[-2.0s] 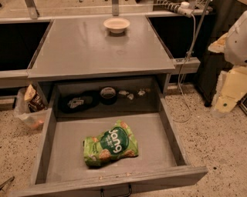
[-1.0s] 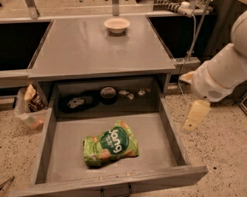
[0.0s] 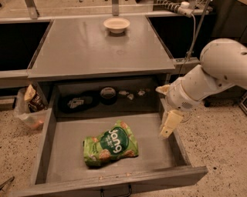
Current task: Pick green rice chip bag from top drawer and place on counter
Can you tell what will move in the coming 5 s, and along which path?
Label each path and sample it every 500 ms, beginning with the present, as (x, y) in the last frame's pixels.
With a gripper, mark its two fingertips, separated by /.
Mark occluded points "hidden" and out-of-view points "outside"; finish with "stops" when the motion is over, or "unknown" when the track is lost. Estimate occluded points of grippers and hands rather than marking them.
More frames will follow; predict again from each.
green rice chip bag: (111, 145) (111, 145) (111, 145) (111, 145) (110, 146) (108, 148) (107, 149) (105, 147) (99, 129) (96, 111) (97, 101)
robot gripper: (162, 137)/(156, 90) (136, 151)/(130, 105) (124, 159)/(117, 113) (117, 163)/(110, 119) (112, 166)/(105, 124) (106, 169)/(100, 129) (102, 165)/(98, 137) (100, 159)/(97, 136) (97, 139)/(96, 117) (95, 121)/(93, 97) (96, 112)/(94, 87)

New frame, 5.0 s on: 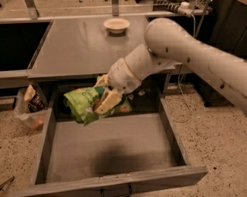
green rice chip bag: (97, 101) (102, 71) (108, 43) (107, 38) (106, 36) (107, 36) (108, 40) (105, 48) (104, 51) stops
robot gripper: (96, 112)/(94, 87) (102, 81)/(100, 55) (107, 53)/(104, 25) (103, 47)/(105, 22) (100, 45)/(104, 22) (101, 45)/(104, 23) (101, 47)/(104, 25) (98, 54)/(103, 36) (97, 57)/(103, 40) (98, 57)/(103, 40) (97, 59)/(104, 37)

